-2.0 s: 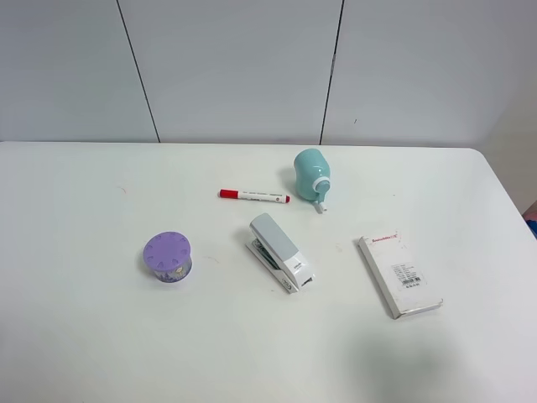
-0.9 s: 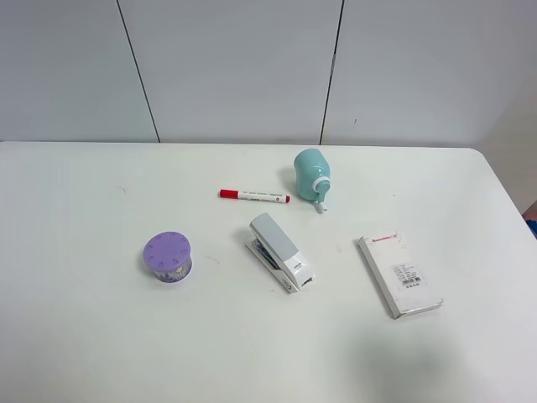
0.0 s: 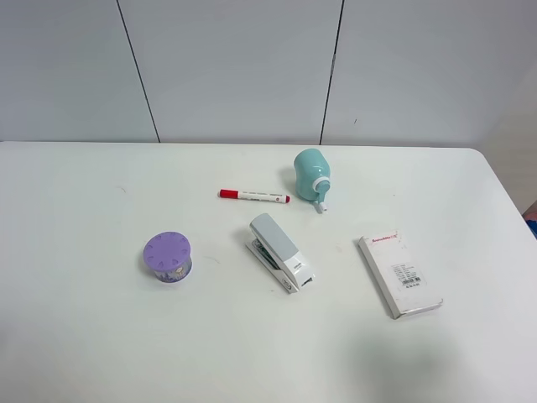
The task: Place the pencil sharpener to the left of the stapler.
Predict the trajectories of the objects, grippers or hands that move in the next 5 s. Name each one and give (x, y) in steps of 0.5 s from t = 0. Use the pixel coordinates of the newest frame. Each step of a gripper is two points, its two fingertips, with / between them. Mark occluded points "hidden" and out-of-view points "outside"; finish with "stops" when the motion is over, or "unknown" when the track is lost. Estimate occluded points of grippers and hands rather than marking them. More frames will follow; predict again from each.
black robot gripper: outside outside outside outside (498, 173)/(535, 186) (393, 114)/(444, 108) (337, 140)/(382, 136) (307, 160)/(348, 156) (298, 174)/(338, 170) (283, 179)/(324, 172) (287, 186)/(327, 175)

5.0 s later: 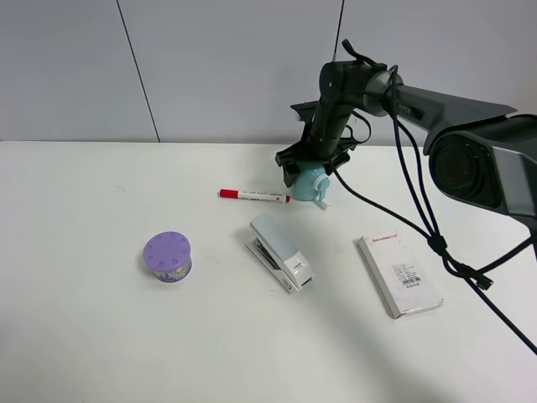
teal pencil sharpener: (308, 178) (308, 179) (308, 179) (309, 177) (298, 155) (259, 150) (217, 164) (204, 181) (216, 211) (228, 241) (234, 253)
black robot gripper: (288, 186)/(327, 175) (288, 191)/(327, 178) (290, 190)/(326, 177) (292, 188)/(325, 176) (279, 168)/(314, 155) (237, 163)/(275, 149) (193, 180)/(235, 163) (179, 200)/(221, 180) (191, 230)/(232, 209) (203, 259)/(242, 236) (212, 274)/(249, 250)

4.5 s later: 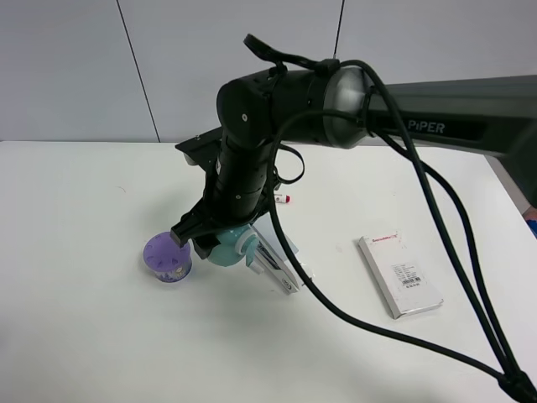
teal pencil sharpener: (227, 240) (234, 253) (240, 266) (244, 276) (245, 281) stops
black robot gripper: (203, 259)/(242, 236) (212, 273)/(248, 250) (220, 287)/(255, 263) (225, 298)/(259, 273) (226, 303)/(260, 277) (224, 307)/(262, 276) (219, 307)/(262, 273) (205, 289)/(253, 253) (162, 194)/(219, 159) outside outside

